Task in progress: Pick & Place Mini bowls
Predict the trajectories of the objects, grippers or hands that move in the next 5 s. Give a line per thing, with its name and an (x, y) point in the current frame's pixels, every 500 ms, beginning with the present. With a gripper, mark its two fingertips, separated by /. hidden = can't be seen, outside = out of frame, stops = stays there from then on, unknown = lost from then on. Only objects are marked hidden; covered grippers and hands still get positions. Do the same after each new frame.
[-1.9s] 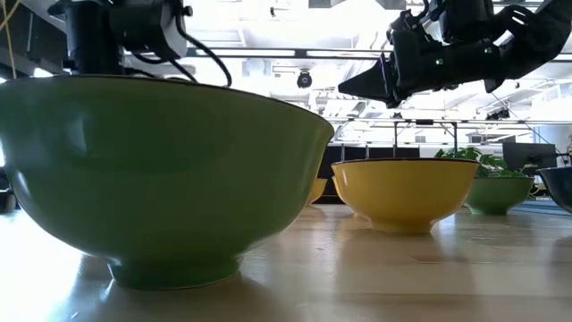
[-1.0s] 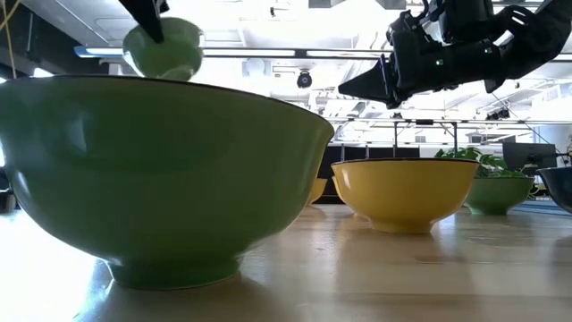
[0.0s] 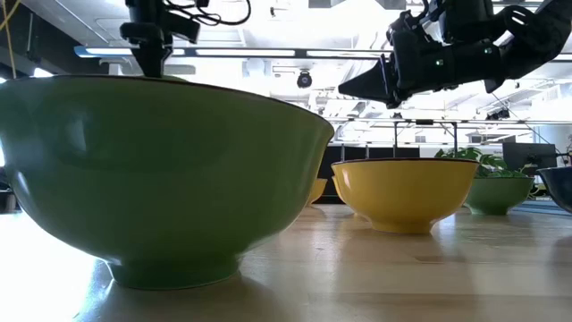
robot's left gripper: (159, 91)/(159, 91) (159, 97)/(159, 97) (156, 98)/(155, 98) (161, 95)/(157, 95) (170, 70)/(170, 68) (175, 68)/(175, 68) (196, 53)/(196, 53) (200, 59)/(200, 59) (199, 71)/(199, 71) (205, 82)/(205, 82) (201, 79)/(201, 79)
robot's right gripper: (339, 89)/(339, 89) (339, 89)/(339, 89) (339, 89)/(339, 89) (338, 88)/(338, 88) (338, 88)/(338, 88) (339, 90)/(339, 90) (342, 80)/(342, 81) (379, 116)/(386, 125) (391, 140)/(383, 138) (400, 196)/(387, 187) (386, 186)/(384, 185)

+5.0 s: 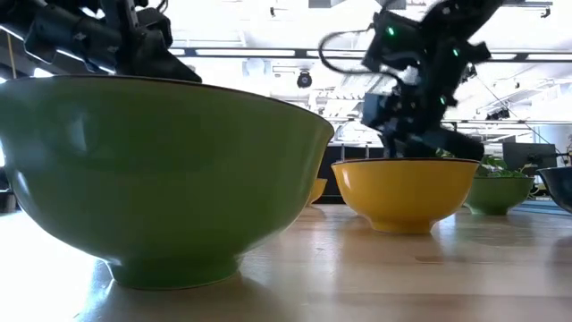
yellow mini bowl: hidden (262, 115) (237, 108) (207, 83) (192, 71) (190, 37) (188, 28) (179, 61) (168, 88) hidden hidden
robot's left gripper: (201, 79)/(201, 79) (204, 72)/(207, 48) (188, 99)/(200, 79) (185, 102)/(199, 85) (177, 105)/(178, 105) (174, 101)/(174, 101) (176, 30)/(177, 29) (166, 77)/(167, 77) (152, 89)/(153, 89) (149, 93)/(150, 93) (148, 96)/(149, 96)
robot's right gripper: (386, 186)/(384, 185) (323, 123)/(323, 122) (269, 126)/(268, 125) (240, 101)/(239, 100) (230, 89)/(221, 80) (274, 62)/(262, 52) (342, 59)/(340, 58) (351, 76)/(351, 76) stops

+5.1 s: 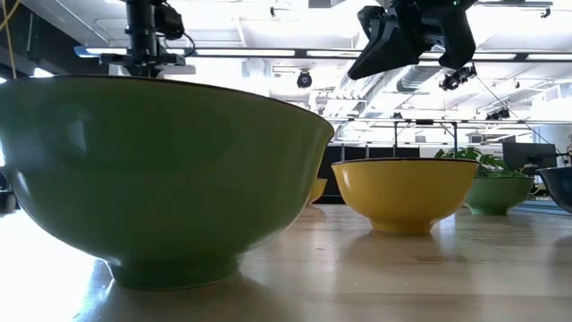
robot's left gripper: (146, 96)/(147, 96) (142, 96)/(149, 96) (140, 96)/(149, 96) (136, 94)/(145, 95) (135, 93)/(143, 94) (204, 37)/(205, 36) (274, 15)/(274, 15) (283, 46)/(283, 46) (290, 48)/(290, 48) (269, 46)/(269, 46) (237, 75)/(237, 75)
robot's right gripper: (351, 77)/(351, 77) (351, 77)/(351, 77) (351, 77)/(351, 77) (347, 72)/(347, 72) (347, 71)/(347, 71) (326, 68)/(326, 68) (327, 67)/(327, 67) (328, 71)/(328, 71) (338, 89)/(338, 89) (353, 139)/(353, 139) (361, 149)/(366, 155)

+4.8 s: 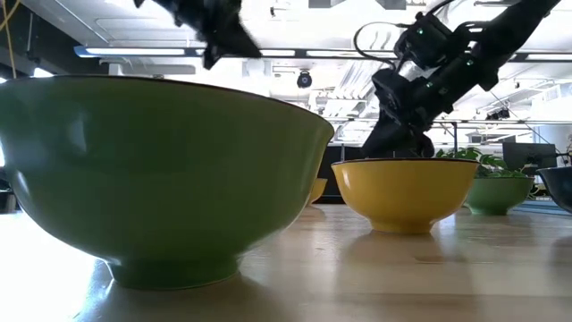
robot's left gripper: (260, 56)/(260, 56) (225, 91)/(226, 91) (120, 72)/(120, 71) outside outside outside outside outside outside outside (23, 125)/(22, 125)
robot's right gripper: (362, 151)/(364, 155) (361, 137)/(363, 140) (358, 127)/(361, 129) (356, 125)/(359, 127) (355, 123)/(357, 126) (347, 116)/(350, 119) (347, 116)/(350, 118) (341, 109)/(344, 112) stops

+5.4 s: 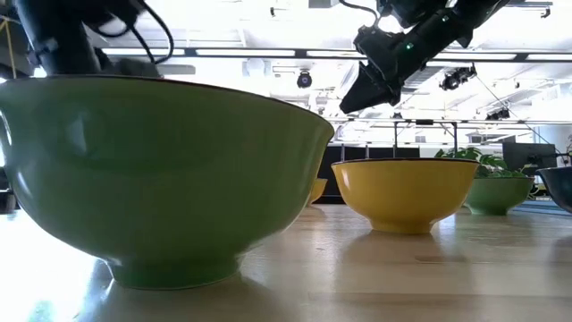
robot's left gripper: (119, 164)/(119, 164) (95, 175)/(98, 174) (109, 136)/(118, 127) (104, 136)/(101, 129) (109, 148)/(107, 145) (84, 149)/(82, 148) (108, 67)/(99, 60) (156, 105)/(130, 92) (159, 125)/(130, 116) (158, 138)/(136, 133) (148, 151)/(141, 150)

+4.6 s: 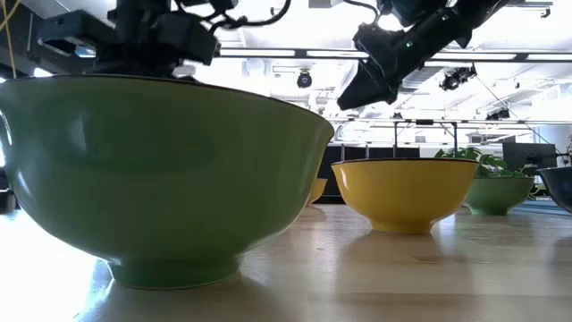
dark blue mini bowl: hidden hidden (156, 99) (215, 30) (218, 87) hidden hidden hidden hidden hidden hidden
robot's left gripper: (153, 143)/(133, 140) (144, 151)/(141, 150) (147, 86)/(147, 86) (226, 9)/(226, 9) (226, 83)/(226, 83) (225, 95)/(226, 96) (222, 102)/(223, 102) (221, 102)/(224, 102) (227, 68)/(229, 67) (248, 20)/(248, 20) outside
robot's right gripper: (338, 104)/(340, 108) (340, 108)/(343, 111) (339, 105)/(341, 109) (335, 100)/(337, 103) (334, 99)/(337, 102) (334, 100)/(337, 103) (334, 100)/(337, 103) (334, 100)/(337, 103) (335, 100)/(338, 103) (359, 103)/(359, 104) (381, 111)/(381, 112)

